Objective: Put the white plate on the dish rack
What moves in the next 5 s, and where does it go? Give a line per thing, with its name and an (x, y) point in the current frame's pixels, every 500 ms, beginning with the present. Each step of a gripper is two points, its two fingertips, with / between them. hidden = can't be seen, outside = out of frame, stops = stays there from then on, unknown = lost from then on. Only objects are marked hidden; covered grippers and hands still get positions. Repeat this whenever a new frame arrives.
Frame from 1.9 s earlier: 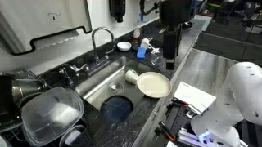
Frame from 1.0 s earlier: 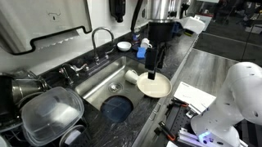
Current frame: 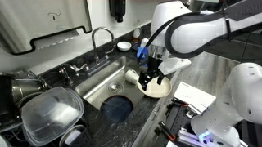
cream white plate: (154, 85) (154, 85) (154, 85) (154, 85) (154, 85) (153, 85) (153, 86) (148, 85) (144, 85) (138, 82) (130, 79)
gripper: (158, 83)/(145, 89) (159, 84)/(145, 89) (154, 84)/(140, 89) (149, 84)/(135, 89) (145, 86)/(133, 92) (142, 88)/(134, 91) (139, 90)/(138, 90) (139, 89)/(138, 90) (130, 85)/(129, 86) (124, 73)/(124, 73) (118, 68)/(117, 67)

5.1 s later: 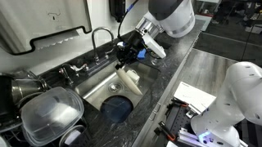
cream white plate: (129, 80) (121, 76) (104, 65) (80, 53) (57, 49) (23, 49) (4, 71) (1, 102) (1, 130) (4, 138) (15, 133)
clear plastic container: (52, 115) (52, 115) (52, 115) (52, 115) (52, 115) (52, 115) (52, 115) (52, 115) (52, 115) (55, 113) (68, 109)
gripper: (118, 69)/(117, 68) (114, 66)/(114, 66) (100, 50)/(100, 49) (84, 33)/(84, 32) (67, 25)/(66, 24) (31, 21)/(31, 20) (0, 33)/outside outside outside outside outside

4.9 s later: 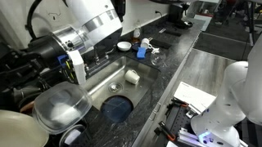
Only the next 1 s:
clear plastic container: (62, 107) (84, 112) (113, 105)
gripper: outside (2, 70)/outside (33, 58)/outside

